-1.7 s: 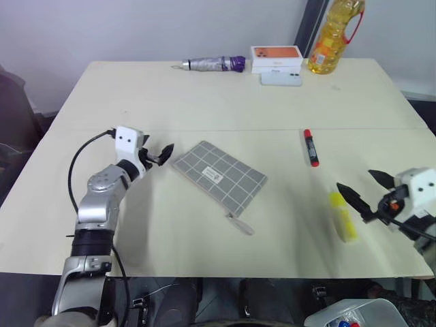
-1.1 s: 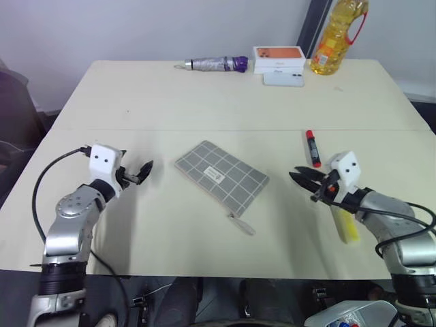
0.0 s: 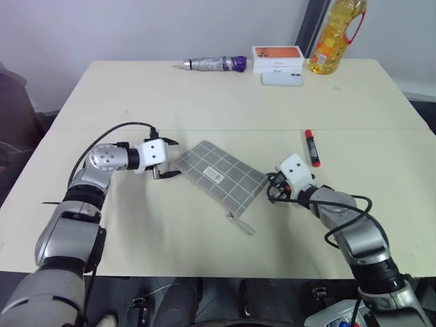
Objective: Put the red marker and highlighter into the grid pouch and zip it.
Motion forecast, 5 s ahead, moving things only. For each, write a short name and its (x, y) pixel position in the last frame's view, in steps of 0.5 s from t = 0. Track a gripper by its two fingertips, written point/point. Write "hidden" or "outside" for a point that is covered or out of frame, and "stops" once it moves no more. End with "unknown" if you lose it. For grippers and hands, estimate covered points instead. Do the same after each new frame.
gray grid zipper pouch: (221, 178) (221, 178) (221, 178) (223, 170) (225, 168) (227, 168) (228, 168) (223, 168) (218, 168) (220, 145) (228, 130)
left gripper: (179, 144)/(182, 172) (178, 146)/(182, 174) (167, 139)/(172, 167) (171, 138)/(176, 166) (171, 142)/(176, 170) (168, 147)/(174, 176) (170, 150)/(174, 178) (186, 150)/(185, 181) (192, 165)/(190, 175) (192, 157)/(193, 160) (198, 150)/(200, 152)
right gripper: (266, 176)/(268, 173) (275, 178)/(277, 176) (264, 189)/(267, 186) (257, 174)/(260, 171) (261, 168)/(264, 165) (267, 165)/(270, 162) (269, 162)/(272, 159) (261, 161)/(263, 159) (255, 162)/(258, 159) (265, 151)/(280, 139) (258, 145)/(281, 128)

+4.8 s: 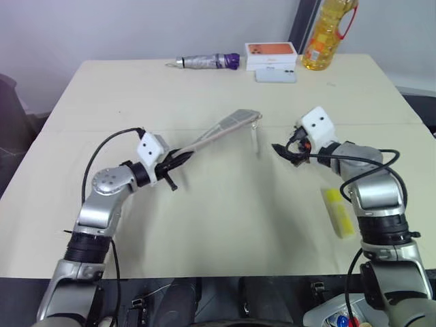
gray grid zipper pouch: (221, 131) (233, 129) (235, 132) (237, 138) (236, 137) (223, 128) (221, 128) (221, 130) (226, 134) (232, 145) (235, 146)
red marker: hidden hidden hidden (308, 145) (309, 145) (311, 146) (311, 146) (296, 139) (274, 147) (266, 153) (259, 153)
left gripper: (191, 150)/(194, 152) (203, 151)/(205, 153) (204, 154)/(207, 156) (207, 151)/(209, 153) (206, 147)/(209, 149) (198, 141)/(200, 144) (196, 142)/(198, 145) (196, 144)/(199, 147) (200, 147)/(203, 150) (206, 157)/(208, 159) (208, 158)/(210, 161)
right gripper: (271, 144)/(294, 127) (251, 143)/(270, 128) (257, 130)/(260, 127) (228, 152)/(231, 150) (220, 167)/(228, 156) (255, 160)/(269, 142) (305, 144)/(314, 141) (299, 148)/(305, 143) (281, 155)/(286, 148) (275, 159)/(279, 153) (269, 163)/(276, 145)

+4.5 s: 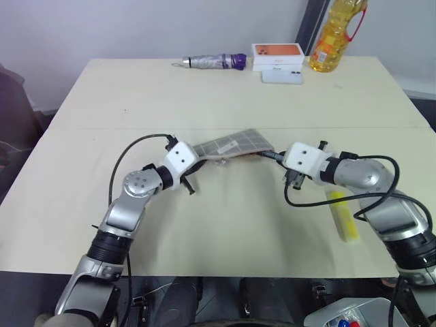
gray grid zipper pouch: (232, 145) (235, 146) (242, 147) (252, 146) (256, 148) (253, 147) (252, 149) (253, 159) (257, 160) (258, 141) (258, 125)
red marker: (266, 153) (259, 153) (254, 153) hidden hidden hidden hidden hidden hidden hidden hidden
yellow highlighter: (344, 216) (344, 216) (344, 216) (342, 213) (327, 193) (300, 165) (297, 170) (286, 175) hidden hidden hidden
left gripper: (206, 157)/(208, 159) (208, 158)/(210, 161) (214, 158)/(217, 161) (225, 158)/(227, 160) (227, 158)/(229, 161) (223, 157)/(225, 160) (222, 159)/(224, 162) (227, 166)/(227, 170) (228, 167)/(229, 171) (231, 153)/(233, 155) (235, 140)/(237, 142)
right gripper: (275, 159)/(279, 153) (269, 163)/(276, 145) (288, 184)/(301, 164) (335, 221)/(352, 212) (330, 209)/(340, 202) (304, 180)/(313, 169) (301, 184)/(310, 173) (292, 187)/(299, 175) (278, 185)/(286, 161) (260, 170)/(276, 145) (246, 149)/(259, 137)

